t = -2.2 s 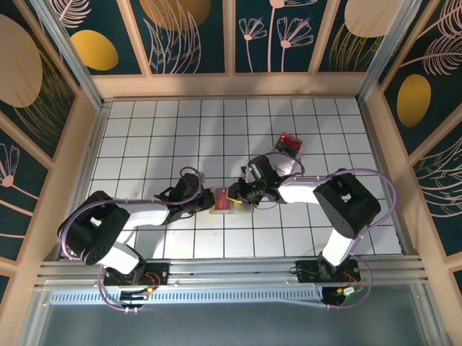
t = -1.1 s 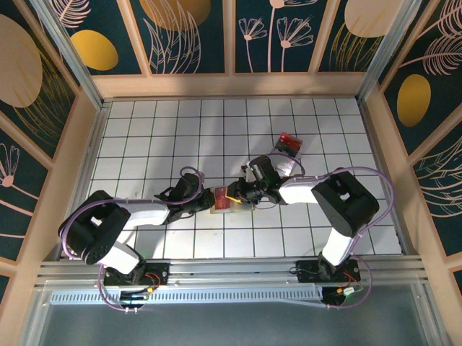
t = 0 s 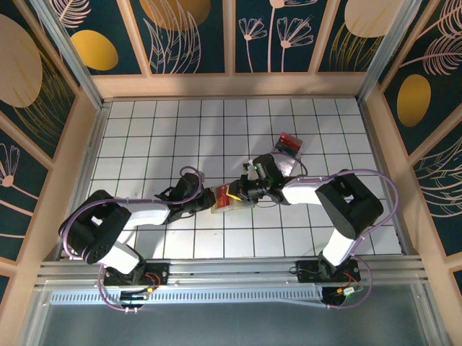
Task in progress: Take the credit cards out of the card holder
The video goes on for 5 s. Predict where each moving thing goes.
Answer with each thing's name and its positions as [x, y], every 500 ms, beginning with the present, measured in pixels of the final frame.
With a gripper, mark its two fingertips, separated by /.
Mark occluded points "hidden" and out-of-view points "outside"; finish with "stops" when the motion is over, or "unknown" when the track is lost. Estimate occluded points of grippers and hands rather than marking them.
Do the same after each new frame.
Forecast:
red credit card: [223, 196] [226, 195] [230, 195] [230, 195] [230, 195] [230, 194] [231, 193] [238, 188] [253, 161] [279, 145] hidden
robot's left gripper: [214, 199]/[214, 199] [213, 199]/[213, 199] [213, 190]/[213, 190] [222, 196]/[222, 196] [223, 197]/[223, 197] [223, 196]/[223, 196] [222, 196]/[222, 196] [218, 192]/[219, 192] [214, 186]/[222, 185] [207, 177]/[225, 175] [199, 175]/[222, 173]
robot's right gripper: [227, 193]/[228, 194] [232, 194]/[232, 194] [236, 193]/[236, 193] [236, 193]/[236, 193] [233, 192]/[235, 193] [231, 190]/[233, 191] [235, 192]/[235, 192] [241, 188]/[241, 188] [253, 160]/[254, 160] [286, 144]/[286, 144] [289, 141]/[289, 141]

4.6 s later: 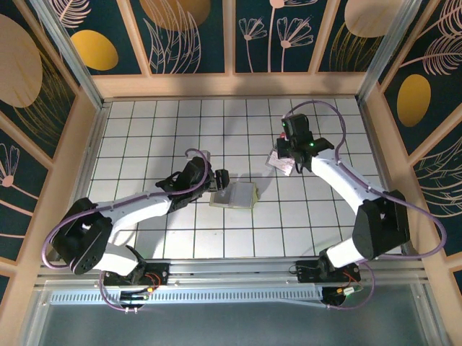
red credit card: [284, 143] hidden hidden hidden [291, 145] [291, 145] [295, 142] stops
robot's left gripper: [205, 176]/[224, 175] [198, 176]/[222, 173] [196, 176]/[220, 172] [195, 174]/[219, 171] [195, 174]/[219, 171] [195, 174]/[219, 171] [196, 173]/[219, 170] [196, 172]/[220, 169] stops
robot's right gripper: [288, 144]/[288, 144] [289, 139]/[290, 139] [290, 135]/[290, 135] [288, 136]/[288, 136] [286, 140]/[286, 140] [282, 141]/[282, 141] [291, 137]/[291, 137] [294, 137]/[294, 137] [296, 137]/[296, 137] [293, 142]/[293, 142] [287, 142]/[287, 142]

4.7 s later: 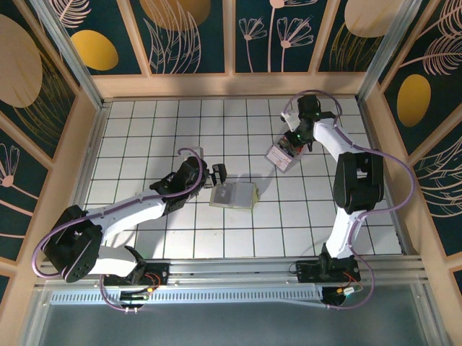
red credit card: [295, 142] [290, 141] [286, 139] [284, 141] hidden [284, 141] stops
clear tray with cards: [287, 152] [282, 151] [277, 151] stops
robot's left gripper: [196, 171]/[220, 168] [197, 170]/[221, 167] [197, 170]/[221, 167] [196, 169]/[220, 166] [190, 170]/[214, 164] [171, 183]/[192, 171] [160, 187]/[180, 173] [162, 189]/[181, 175] [162, 188]/[182, 174] [165, 182]/[185, 170] [167, 178]/[188, 167]
robot's right gripper: [291, 142]/[291, 142] [282, 141]/[282, 141] [281, 141]/[285, 139] [285, 131]/[291, 129] [280, 145]/[286, 146] [220, 188]/[232, 188] [214, 191]/[230, 190] [216, 193]/[230, 192] [220, 196]/[229, 194] [226, 198]/[232, 197] [239, 195]/[248, 193]

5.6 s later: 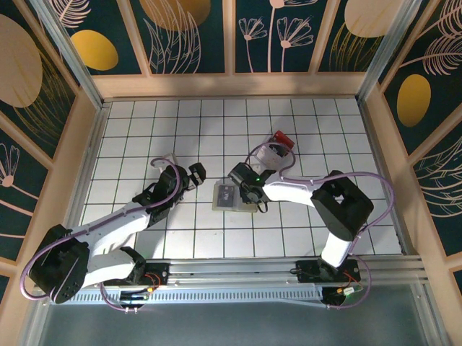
robot's left gripper: [177, 177]/[198, 167] [178, 176]/[199, 167] [194, 186]/[215, 183] [201, 196]/[220, 195] [200, 196]/[219, 196] [198, 196]/[218, 196] [198, 197]/[218, 197] stops
robot's right gripper: [250, 194]/[258, 193] [255, 185]/[262, 184] [245, 180]/[249, 180] [239, 189]/[241, 190] [236, 194]/[240, 194] [234, 195]/[238, 196] stops

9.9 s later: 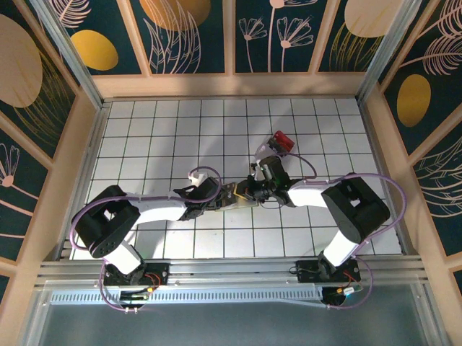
black credit card: [228, 194] [232, 195] [232, 195] [231, 193] [230, 193] [237, 191] [246, 185] [253, 170] [242, 176] [230, 188] [229, 193]
pale green card holder: [236, 195] [238, 197] [238, 196] [238, 195] [238, 195] [243, 192] [254, 185] [262, 170] [251, 176] [239, 188] [236, 193]
robot's left gripper: [194, 198]/[214, 197] [197, 193]/[218, 192] [201, 192]/[222, 191] [202, 191]/[223, 190] [202, 191]/[222, 190] [203, 190]/[224, 189] [201, 190]/[222, 190] [192, 187]/[214, 187] [193, 177]/[217, 176] [196, 181]/[220, 181] [195, 189]/[219, 190]
robot's right gripper: [235, 192]/[235, 192] [239, 193]/[239, 193] [240, 193]/[240, 193] [237, 190]/[238, 191] [236, 192]/[236, 192] [243, 188]/[243, 188] [251, 182]/[251, 182] [256, 170]/[256, 170] [247, 169]/[247, 169] [234, 187]/[234, 187] [234, 190]/[236, 190]

